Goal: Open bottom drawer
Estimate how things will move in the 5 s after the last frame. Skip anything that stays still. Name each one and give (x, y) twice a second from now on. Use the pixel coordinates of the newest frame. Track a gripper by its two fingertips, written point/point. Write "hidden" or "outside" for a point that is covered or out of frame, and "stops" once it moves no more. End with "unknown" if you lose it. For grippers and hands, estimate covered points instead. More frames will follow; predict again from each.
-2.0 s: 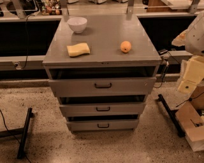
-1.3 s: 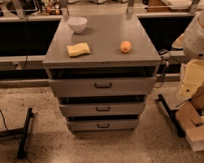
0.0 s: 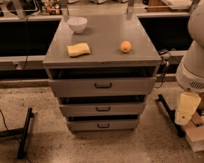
robot gripper with yellow fingers: (178, 76)/(179, 123) (177, 105)/(174, 149) (184, 120)/(174, 160) (165, 112)/(159, 155) (137, 114)/(135, 154) (127, 115)/(125, 154) (129, 112)/(122, 150) (128, 112)/(121, 149) (126, 112)/(120, 148) (129, 109)/(121, 141) (129, 110)/(122, 140)

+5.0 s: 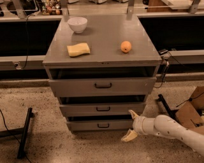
gray drawer with black handle: (103, 124) (103, 124) (103, 124) (103, 124) (103, 124) (103, 124) (103, 124) (103, 124) (103, 124) (103, 127) (103, 131)
robot gripper with yellow fingers: (129, 110)/(122, 140) (128, 111)/(122, 141) (126, 113)/(121, 142) (126, 118)/(123, 146) (128, 122)/(127, 149) (126, 121)/(125, 146) (125, 117)/(123, 141) (124, 116)/(122, 137) (123, 118)/(121, 133) (124, 125)/(123, 134) (125, 134)/(125, 136)

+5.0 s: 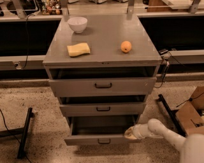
robot gripper with yellow fingers: (125, 134)/(125, 136) (129, 128)/(129, 145) (130, 123)/(130, 148) (129, 121)/(129, 145) (127, 124)/(127, 136) (127, 127)/(126, 130) (126, 126)/(126, 128) (125, 126)/(125, 128) (123, 127)/(123, 129) (122, 127)/(122, 129) (122, 129)/(122, 131)

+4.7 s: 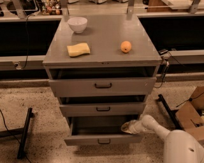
robot gripper with yellow fingers: (121, 128)/(121, 129) (122, 130)/(122, 132) (123, 132)/(123, 135) (124, 134)/(124, 136) (124, 135)/(124, 137) (124, 135)/(124, 137) (124, 135)/(124, 137) (124, 135)/(124, 137) (124, 135)/(124, 137) (123, 135)/(123, 137) (122, 130)/(121, 139)

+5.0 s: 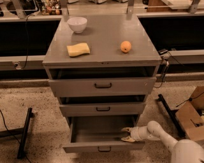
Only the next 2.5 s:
robot gripper with yellow fingers: (122, 130)/(121, 139) (121, 131)/(122, 143) (121, 133)/(122, 141) (122, 136)/(121, 138) (120, 137)/(120, 139) (120, 138)/(120, 140)

